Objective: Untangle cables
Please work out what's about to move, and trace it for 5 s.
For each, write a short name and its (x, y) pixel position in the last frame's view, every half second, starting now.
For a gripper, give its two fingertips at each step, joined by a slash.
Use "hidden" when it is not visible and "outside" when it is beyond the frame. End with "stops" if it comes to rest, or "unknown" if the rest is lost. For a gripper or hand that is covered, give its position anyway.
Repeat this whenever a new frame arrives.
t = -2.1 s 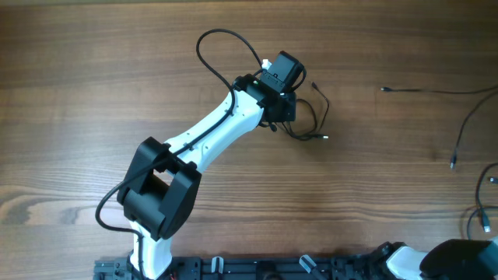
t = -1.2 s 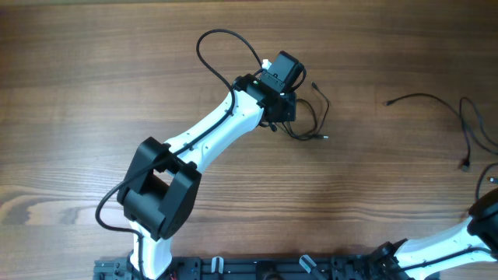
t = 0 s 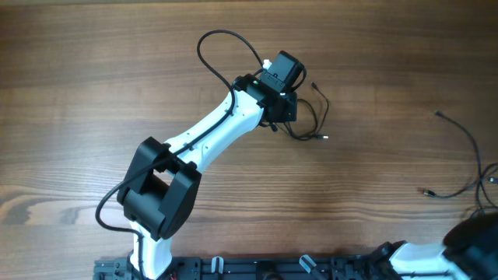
thin black cable: (303, 119) (303, 119) (310, 122) (316, 118) (320, 109) (327, 110) (340, 88) (378, 53) (416, 54) (437, 80) (441, 87)
thicker black cable: (468, 166) (437, 169) (442, 163) stops
robot's left gripper: (283, 112)/(283, 112) (285, 109)/(285, 109) (292, 111)/(292, 111) (323, 108)/(323, 108) (336, 78)/(336, 78) (342, 86)/(342, 86) (349, 82)/(353, 117) (343, 74)/(351, 128) (335, 84)/(345, 135) stops
robot's right gripper: outside (415, 104)/(438, 131) (453, 69)/(486, 93) (422, 70)/(456, 70) (381, 84)/(403, 63) (355, 90)/(370, 58) (365, 64)/(365, 64) outside outside (495, 45)/outside (483, 64)/outside

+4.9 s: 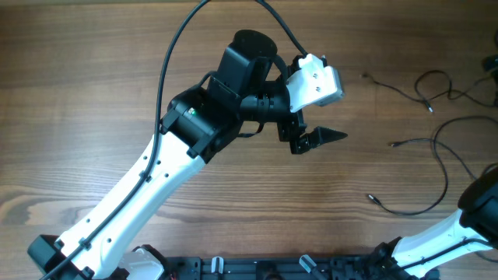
robot's left gripper: (335, 84)/(345, 135) (335, 84)/(345, 135) (335, 84)/(344, 136) (335, 84)/(344, 136) (335, 84)/(344, 136) (309, 107)/(324, 151) (289, 107)/(308, 148) (241, 111)/(268, 142) (181, 130)/(216, 143) (154, 153)/(188, 151) (145, 149)/(179, 148)
robot's right gripper: (487, 60)/outside (496, 58)/outside (464, 91)/(486, 130) stops

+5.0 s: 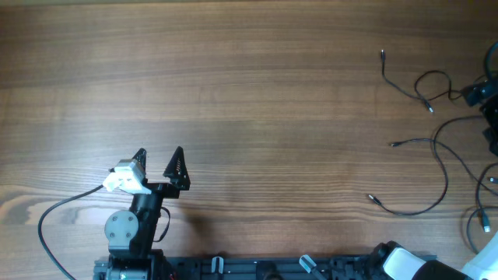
robot's right gripper: (464, 91)/(486, 130) (464, 91)/(486, 130) (464, 91)/(486, 130) (464, 91)/(486, 130) (468, 90)/(491, 129) (412, 77)/(447, 95) (385, 113)/(424, 113) (362, 139)/(408, 133) (361, 144)/(406, 141) stops

